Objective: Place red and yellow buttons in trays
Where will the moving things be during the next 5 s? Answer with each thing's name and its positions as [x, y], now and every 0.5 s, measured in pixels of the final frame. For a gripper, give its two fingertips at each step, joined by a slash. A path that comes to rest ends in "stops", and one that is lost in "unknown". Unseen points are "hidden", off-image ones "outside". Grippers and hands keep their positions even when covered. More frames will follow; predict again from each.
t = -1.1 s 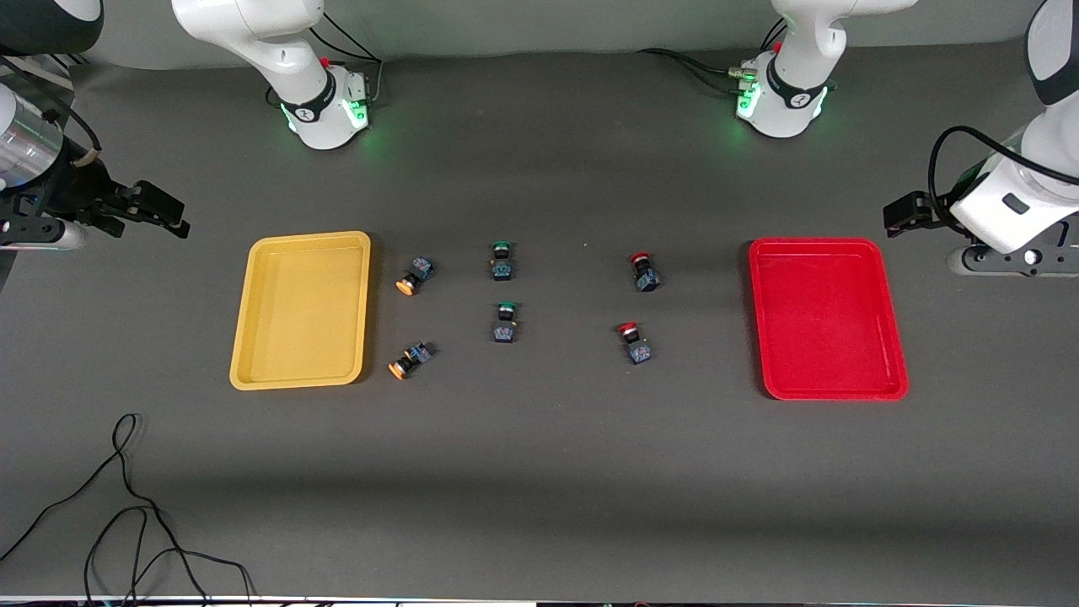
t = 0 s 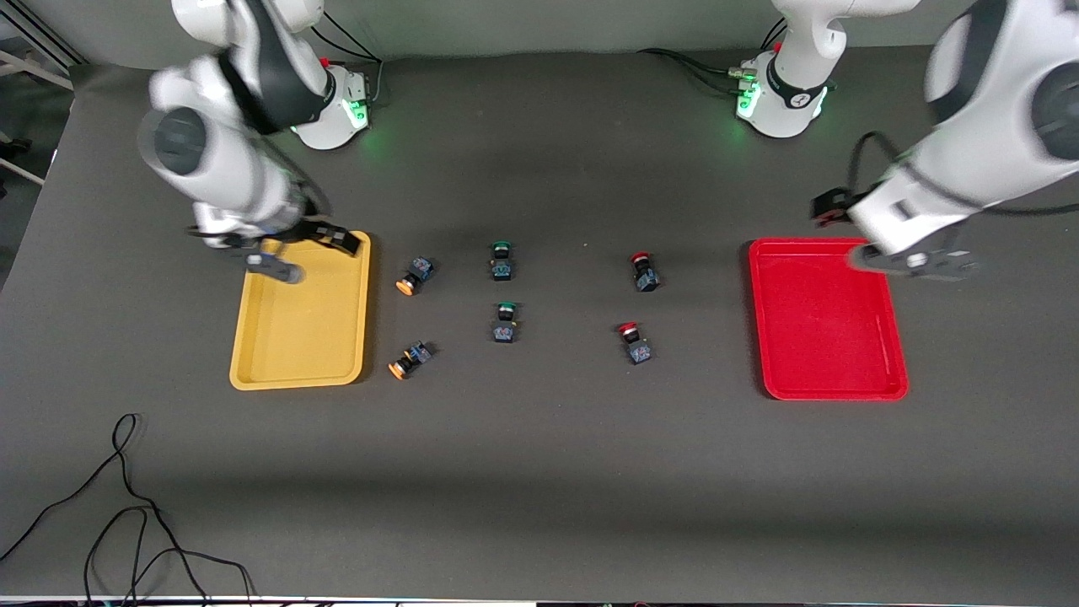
yellow button: [415, 275] [415, 275] [414, 276] [413, 276] [364, 280] [300, 274] [301, 278] [305, 280] hidden hidden hidden
red button: [644, 271] [644, 271] [644, 271] [644, 271] [652, 265] [767, 233] [829, 272] [816, 292] [814, 293] hidden hidden
robot's left gripper: [822, 223]/[887, 229] [685, 262]/[738, 261] [651, 282]/[694, 276] [635, 280]/[669, 274] [648, 274]/[663, 271] [763, 255]/[782, 253] [832, 282]/[850, 283] [809, 288]/[833, 289] [799, 275]/[853, 277] [644, 310]/[697, 300] [616, 360]/[660, 349]
robot's right gripper: [308, 236]/[353, 252] [382, 254]/[417, 275] [406, 258]/[436, 279] [415, 265]/[429, 275] [370, 269]/[384, 281] [297, 264]/[311, 275] [306, 267]/[319, 277] [295, 276]/[325, 299] [350, 309]/[381, 337] [397, 330]/[424, 360] [408, 338]/[428, 361]

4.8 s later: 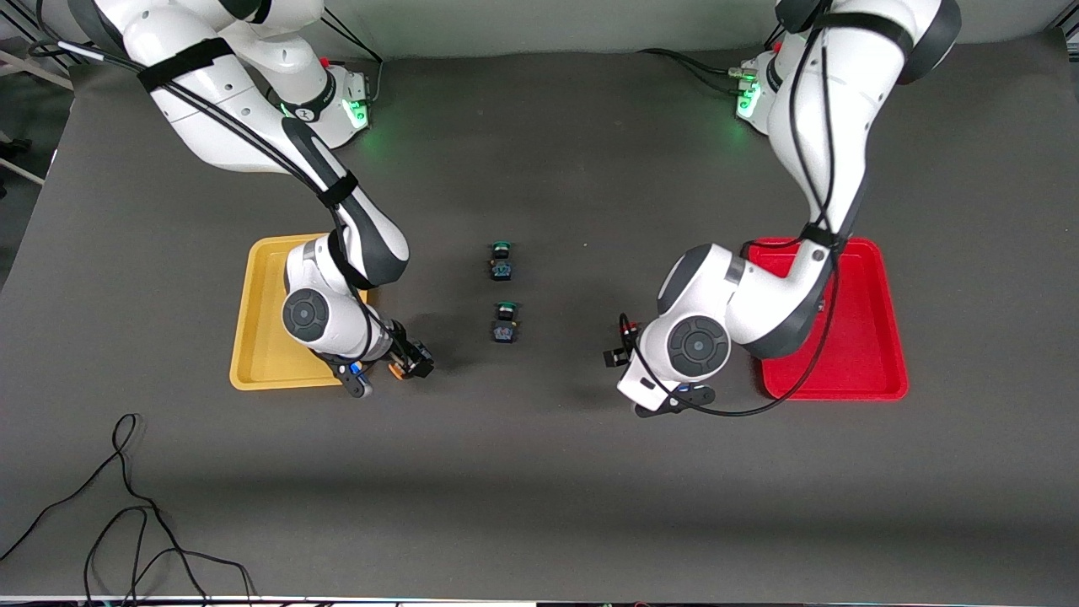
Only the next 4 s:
yellow button: [410, 359] [406, 359] [369, 351] [323, 337] [307, 336] stops
red button: [636, 342] [632, 342] [629, 342] hidden [811, 251] [827, 302] [828, 337] [826, 345] [826, 346]
robot's left gripper: [621, 355]/[668, 345] [619, 351]/[655, 343] [623, 349]/[646, 344] [651, 312]/[672, 307] [783, 257]/[808, 256] [832, 311]/[854, 315] [826, 340]/[846, 345] [824, 328]/[872, 341] [826, 275]/[890, 283]
robot's right gripper: [403, 334]/[429, 364] [413, 346]/[422, 356] [375, 336]/[386, 348] [308, 324]/[319, 333] [312, 323]/[323, 332] [299, 325]/[323, 345] [243, 302]/[281, 326] [152, 272]/[208, 277] [118, 265]/[179, 269]

